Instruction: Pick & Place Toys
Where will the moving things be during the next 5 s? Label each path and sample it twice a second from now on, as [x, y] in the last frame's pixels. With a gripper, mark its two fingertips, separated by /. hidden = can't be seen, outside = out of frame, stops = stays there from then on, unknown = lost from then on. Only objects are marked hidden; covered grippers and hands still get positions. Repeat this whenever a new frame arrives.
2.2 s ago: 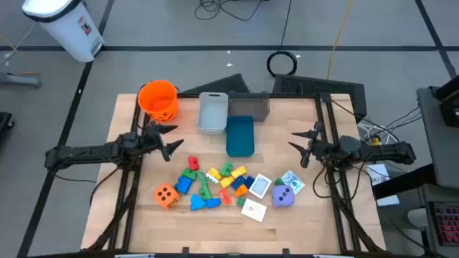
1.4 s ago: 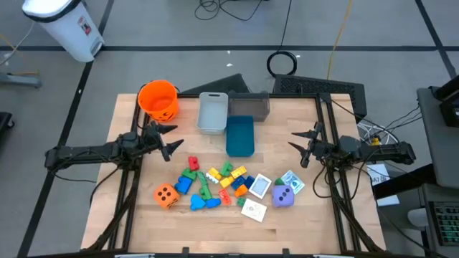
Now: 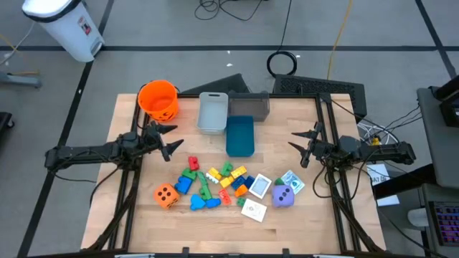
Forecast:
red toy block: [194, 163] [194, 163] [194, 163] [194, 163] [194, 163] [194, 163] [194, 163] [194, 163] [197, 163] [201, 163] [204, 164]
robot's left gripper: [178, 127]/[184, 140] [178, 127]/[184, 140] [178, 127]/[184, 140] [178, 127]/[184, 140] [178, 124]/[182, 136] [177, 123]/[181, 132] [185, 137]/[187, 144] [183, 151]/[192, 157] [188, 165]/[200, 169] [200, 159]/[209, 164] [196, 153]/[206, 162]

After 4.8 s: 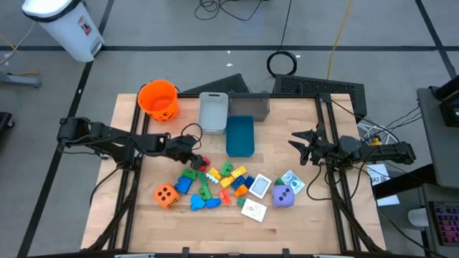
red toy block: [204, 163] [204, 164] [206, 164] [206, 163] [209, 158] [212, 134] [213, 113] stops
robot's left gripper: [198, 157]/[207, 163] [199, 154]/[208, 165] [198, 160]/[207, 170] [201, 159]/[206, 166] [205, 157]/[209, 163] [208, 137]/[214, 143] [209, 104]/[216, 107] [216, 103]/[221, 106] [216, 101]/[221, 104] [215, 127]/[221, 138] [205, 148]/[210, 160]

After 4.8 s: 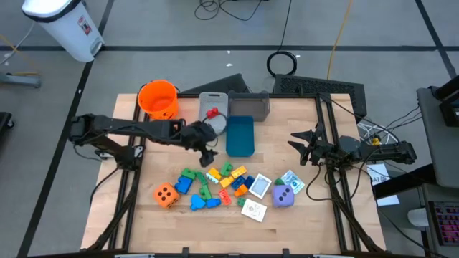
green rectangular brick: [202, 178] [202, 178] [202, 178] [203, 178] [205, 176] [207, 175] [209, 173] [212, 171] stops
light blue brick: [212, 178] [212, 178] [212, 178] [213, 178] [214, 177] [217, 174] [219, 171] [222, 170] stops
yellow toy block: [214, 173] [214, 173] [214, 173] [215, 173] [217, 172] [219, 169] [221, 166] [223, 164] stops
green notched block: [226, 169] [226, 169] [226, 169] [226, 169] [228, 168] [230, 166] [233, 164] stops
robot's left gripper: [213, 140]/[218, 153] [206, 160]/[209, 172] [203, 168]/[202, 182] [203, 171]/[201, 184] [205, 170]/[205, 176] [208, 170]/[207, 176] [208, 168]/[208, 174] [209, 166]/[210, 173] [211, 165]/[212, 176] [211, 165]/[213, 175] [212, 167]/[212, 171]

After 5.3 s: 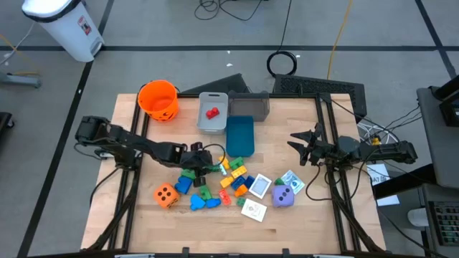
green rectangular brick: [212, 169] [212, 169] [212, 167] [211, 165] [210, 155] [208, 112] [208, 104] [209, 105] stops
robot's left gripper: [211, 164]/[211, 169] [212, 156]/[212, 159] [214, 166]/[215, 178] [214, 168]/[214, 173] [212, 156]/[213, 160] [208, 111]/[211, 114] [208, 105]/[211, 107] [208, 106]/[212, 107] [207, 108]/[210, 110] [205, 108]/[208, 109] [209, 112]/[213, 113]

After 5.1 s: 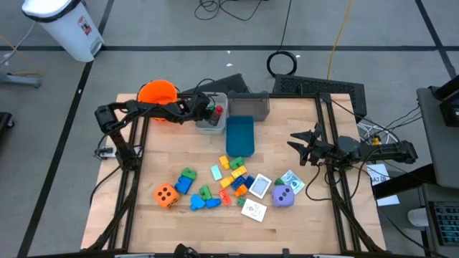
green notched block: [189, 173] [189, 173] [189, 173] [189, 173] [189, 173] [189, 173] [189, 173] [192, 165] [193, 166] [194, 162] [194, 162]
robot's left gripper: [209, 111]/[213, 113] [207, 112]/[212, 114] [206, 111]/[215, 116] [208, 110]/[215, 116] [192, 151]/[196, 160] [188, 163]/[190, 174] [183, 166]/[185, 177] [189, 156]/[193, 167] [189, 156]/[191, 168] [189, 153]/[191, 164] [194, 153]/[196, 165]

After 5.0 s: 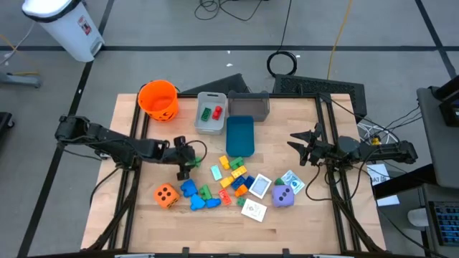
green notched block: [194, 162] [196, 161] [195, 159] [200, 153] [206, 122] [205, 100] [207, 98] [208, 100] [208, 102] [209, 104] [209, 106]
robot's left gripper: [194, 153]/[196, 165] [197, 155]/[198, 166] [197, 155]/[199, 164] [203, 152]/[206, 158] [211, 116]/[216, 122] [205, 96]/[211, 100] [205, 97]/[212, 100] [206, 99]/[213, 102] [206, 99]/[214, 102] [210, 95]/[218, 100] [211, 120]/[216, 128]

